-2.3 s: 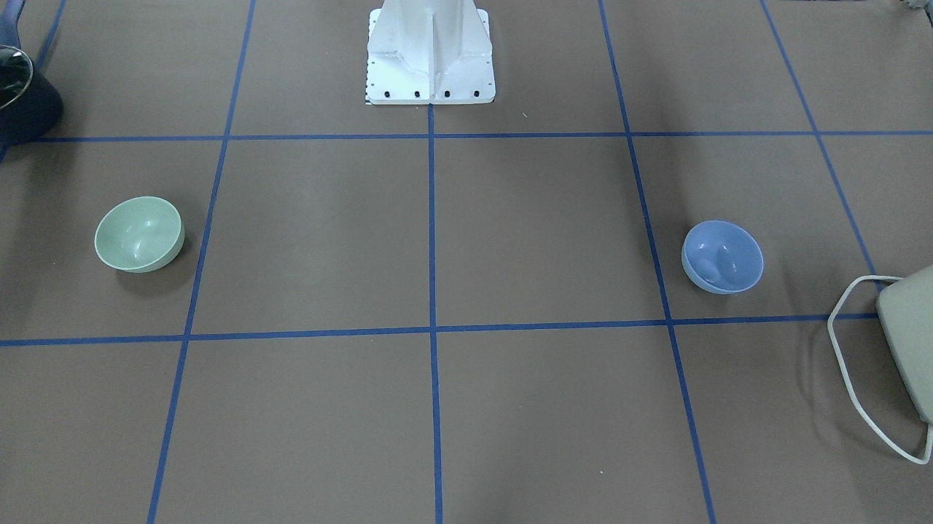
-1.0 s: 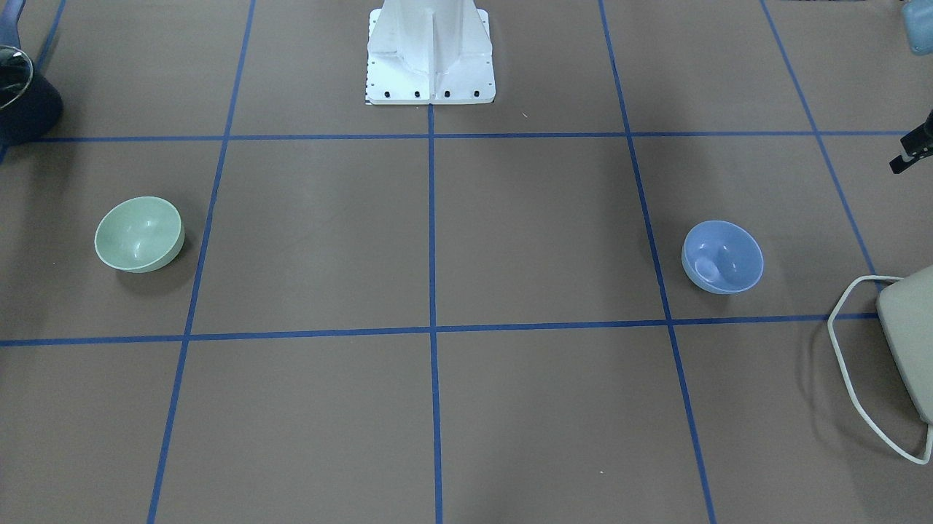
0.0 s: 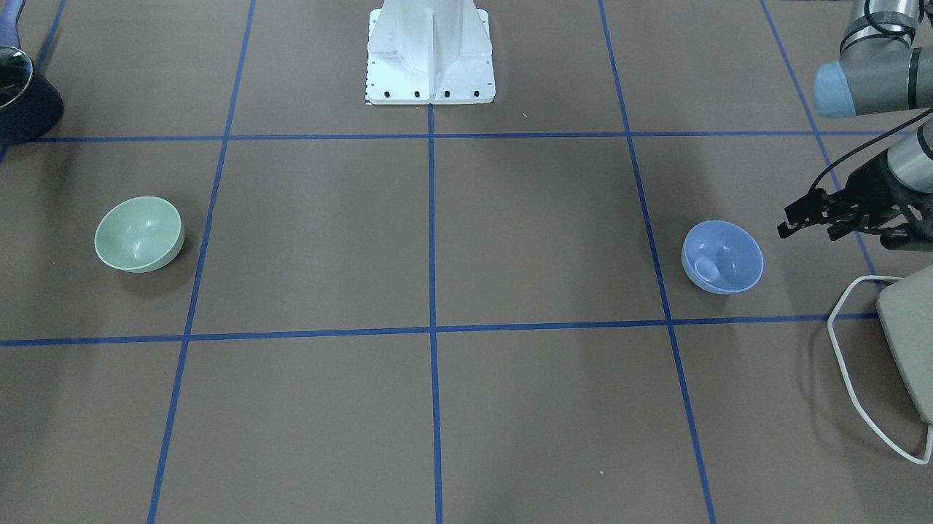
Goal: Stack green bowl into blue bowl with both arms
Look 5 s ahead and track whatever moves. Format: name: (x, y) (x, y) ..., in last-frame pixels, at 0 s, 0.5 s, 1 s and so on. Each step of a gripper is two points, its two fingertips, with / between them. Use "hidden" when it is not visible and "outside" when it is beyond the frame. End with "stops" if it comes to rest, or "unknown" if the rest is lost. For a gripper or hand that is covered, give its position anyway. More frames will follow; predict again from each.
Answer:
blue bowl: (723, 258) (723, 258) (723, 258) (723, 258) (720, 260) (716, 262) (705, 262) (666, 254) (628, 245) (587, 238) (530, 233)
robot's left gripper: (825, 240)/(778, 237) (804, 260)/(759, 257) (770, 264)/(728, 262) (764, 263)/(728, 262) (758, 264)/(730, 263) (748, 264)/(737, 264) (740, 263)/(738, 263) (722, 251)/(721, 251) (698, 243)/(696, 243) (605, 230)/(603, 230) (540, 223)/(538, 223)
robot's right gripper: outside (36, 201)/outside (43, 202)/outside (58, 202)/(6, 222) (77, 211)/(33, 229) (85, 220)/(52, 234) (97, 227)/(66, 240) (108, 234)/(78, 247) (123, 239)/(97, 251) (120, 242)/(106, 248) (113, 244)/(111, 245)

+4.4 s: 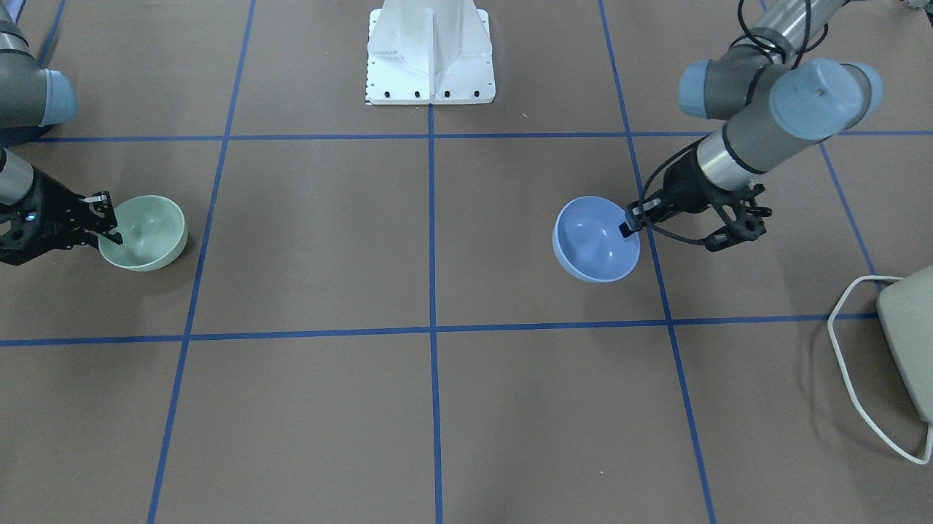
green bowl: (143, 233) (146, 227) (148, 221) (178, 209) (230, 196) (290, 181) (345, 173) (385, 184) (405, 197) (418, 209) (422, 221)
blue bowl: (596, 239) (539, 233) (483, 228) (447, 228) (435, 232) (430, 237) stops
robot's left gripper: (623, 232)/(622, 232) (550, 224)/(548, 224) (509, 218)/(507, 219) (481, 217)/(479, 218) (465, 225)/(463, 226) (463, 232)/(460, 233) (477, 226)/(450, 231) (528, 221)/(482, 225) (585, 216)/(539, 218) (604, 213)/(557, 214) (604, 214)/(558, 214)
robot's right gripper: (121, 241)/(106, 249) (114, 244)/(111, 245) (116, 240)/(114, 242) (136, 231)/(134, 232) (211, 205)/(209, 206) (270, 193)/(267, 193) (306, 186)/(303, 186) (345, 199)/(343, 200) (374, 220)/(372, 221) (382, 227)/(380, 227) (393, 234)/(390, 234)

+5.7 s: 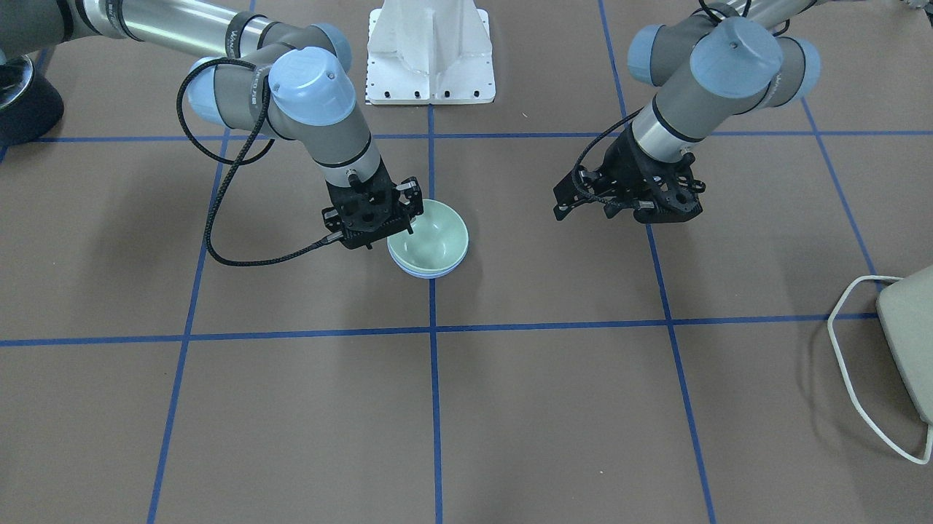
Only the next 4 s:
robot's left gripper: (604, 215)/(558, 216) (621, 217)/(575, 218) (699, 214)/(652, 208) (801, 203)/(754, 193) (882, 178)/(835, 166) (928, 171)/(880, 161) outside/(925, 149) stops
robot's right gripper: (408, 236)/(372, 248) (354, 235)/(296, 254) (205, 230)/(141, 246) (77, 219)/(9, 231) outside outside outside outside outside

